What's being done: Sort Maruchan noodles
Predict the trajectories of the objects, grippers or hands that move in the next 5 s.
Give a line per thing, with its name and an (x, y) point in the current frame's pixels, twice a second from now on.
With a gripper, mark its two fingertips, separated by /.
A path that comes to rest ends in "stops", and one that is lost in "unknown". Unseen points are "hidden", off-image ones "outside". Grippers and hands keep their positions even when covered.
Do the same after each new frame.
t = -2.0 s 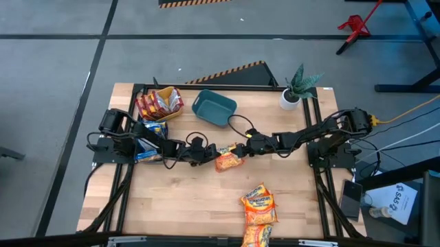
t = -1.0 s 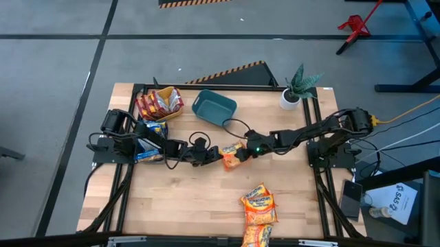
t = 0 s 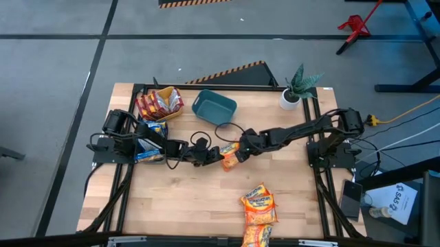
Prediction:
orange Maruchan noodle packet: (231, 156) (229, 156) (229, 157) (232, 152) (235, 137) (239, 122) (229, 114) (215, 107) (201, 101) (197, 101) (195, 102)
robot's left gripper: (216, 160)/(222, 159) (216, 158)/(222, 157) (218, 158)/(222, 157) (225, 156)/(227, 155) (235, 142)/(235, 140) (232, 125)/(232, 123) (224, 104)/(225, 103) (201, 91)/(204, 91) (196, 98)/(200, 98) (192, 98)/(195, 99) (190, 99)/(193, 100)
robot's right gripper: (242, 154)/(251, 149) (238, 157)/(247, 152) (238, 157)/(247, 152) (249, 150)/(258, 145) (264, 141)/(274, 137) (269, 135)/(280, 130) (271, 130)/(281, 127) (271, 130)/(281, 127) (269, 133)/(279, 129) (269, 133)/(279, 129) (248, 137)/(257, 131)

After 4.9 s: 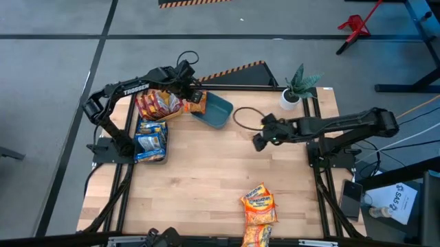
orange Maruchan noodle packet: (256, 237) (256, 237) (256, 237) (256, 237) (256, 237) (256, 237) (256, 237) (252, 231) (245, 203) (220, 170) (207, 162)
orange Maruchan noodle packet: (261, 209) (261, 209) (261, 209) (261, 209) (261, 209) (261, 209) (261, 209) (257, 205) (248, 174) (241, 148) (239, 139)
orange Maruchan noodle packet: (257, 199) (257, 199) (257, 199) (257, 199) (257, 199) (257, 199) (257, 199) (257, 196) (252, 170) (247, 148) (246, 141)
robot's left gripper: (191, 98)/(194, 99) (190, 99)/(193, 101) (189, 97)/(194, 101) (189, 86)/(194, 89) (202, 78)/(206, 81) (216, 111)/(218, 115) (217, 122)/(218, 128) (216, 123)/(218, 129) (216, 123)/(218, 129) (201, 125)/(203, 131) (188, 135)/(192, 140)
robot's right gripper: (254, 137)/(263, 130) (237, 134)/(245, 128) (235, 131)/(243, 125) (230, 133)/(238, 126) (262, 161)/(268, 151) (279, 209)/(283, 196) outside/(275, 241) (261, 242)/(264, 228) (252, 205)/(255, 192) (228, 175)/(232, 164) (221, 169)/(225, 158)

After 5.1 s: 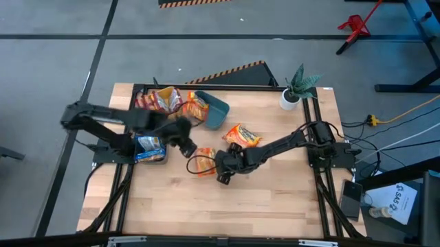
orange Maruchan noodle packet: (206, 162) (203, 160) (202, 159) (201, 160) (203, 162) (202, 163) (203, 165) (203, 164) (207, 165) (212, 166) (214, 165)
robot's left gripper: (188, 141)/(193, 146) (192, 158)/(196, 158) (190, 160)/(195, 158) (194, 163)/(199, 162) (196, 162)/(200, 162) (190, 162)/(196, 161) (190, 163)/(195, 162) (191, 160)/(196, 160) (200, 163)/(204, 162) (204, 165)/(206, 164) (207, 162)/(207, 162)
robot's right gripper: (219, 168)/(224, 157) (217, 167)/(222, 156) (215, 169)/(220, 158) (216, 169)/(220, 158) (215, 168)/(218, 156) (209, 171)/(212, 160) (214, 171)/(217, 160) (215, 172)/(219, 161) (216, 173)/(219, 162) (220, 171)/(223, 160) (229, 157)/(233, 145)

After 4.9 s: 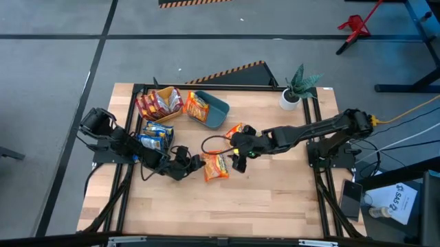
orange Maruchan noodle packet: (214, 166) (214, 162) (224, 142) (219, 118) (212, 114) (201, 108) (204, 111) (205, 113) (206, 113) (206, 112) (210, 113)
robot's left gripper: (206, 163)/(206, 163) (213, 157)/(213, 157) (222, 138)/(222, 138) (218, 110)/(218, 110) (208, 103)/(208, 103) (203, 100)/(204, 100) (203, 104)/(204, 105) (209, 104)/(211, 104) (200, 83)/(200, 82) (191, 86)/(192, 85) (183, 87)/(185, 87)
robot's right gripper: (228, 157)/(232, 144) (232, 148)/(238, 137) (254, 132)/(261, 120) (255, 133)/(263, 122) (252, 137)/(259, 126) (246, 139)/(252, 128) (239, 139)/(245, 128) (236, 127)/(241, 117) (220, 113)/(221, 112) (218, 119)/(218, 119) (220, 120)/(220, 120)

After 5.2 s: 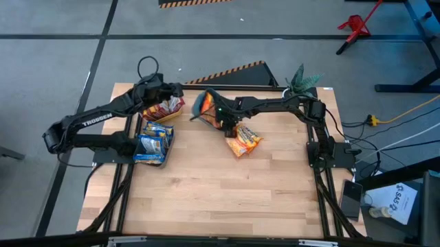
orange Maruchan noodle packet: (208, 106) (202, 110) (198, 113) stops
orange Maruchan noodle packet: (214, 115) (210, 115) (207, 116) (206, 116) (205, 116) (206, 116) (208, 115) (209, 115) stops
teal plastic bin: (212, 110) (208, 111) stops
robot's left gripper: (180, 85)/(182, 85) (190, 95)/(192, 95) (190, 97)/(192, 97) (191, 102)/(193, 102) (190, 106)/(192, 106) (191, 97)/(191, 97) (181, 89)/(182, 89) stops
robot's right gripper: (225, 124)/(225, 124) (223, 122)/(223, 122) (214, 113)/(214, 113) (218, 117)/(218, 117) (205, 115)/(205, 115) (194, 110)/(194, 109) (189, 114)/(191, 105) (189, 115)/(190, 109) (193, 112)/(193, 112) (193, 111)/(194, 108) (213, 94)/(215, 87)

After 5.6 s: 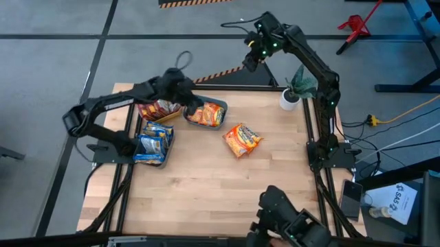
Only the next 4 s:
robot's left gripper: (202, 101)/(204, 104) (192, 103)/(192, 109) (192, 109)/(191, 115) (190, 112)/(192, 118) (191, 115)/(193, 121) (192, 118)/(193, 119) (194, 112)/(194, 112) (191, 102)/(191, 102) (188, 99)/(188, 99)
robot's right gripper: (242, 64)/(246, 59) (242, 63)/(245, 58) (241, 63)/(245, 58) (242, 63)/(245, 58) (243, 65)/(246, 60) (243, 66)/(247, 61) (243, 66)/(246, 62) (243, 67)/(246, 62) (241, 73)/(244, 68)

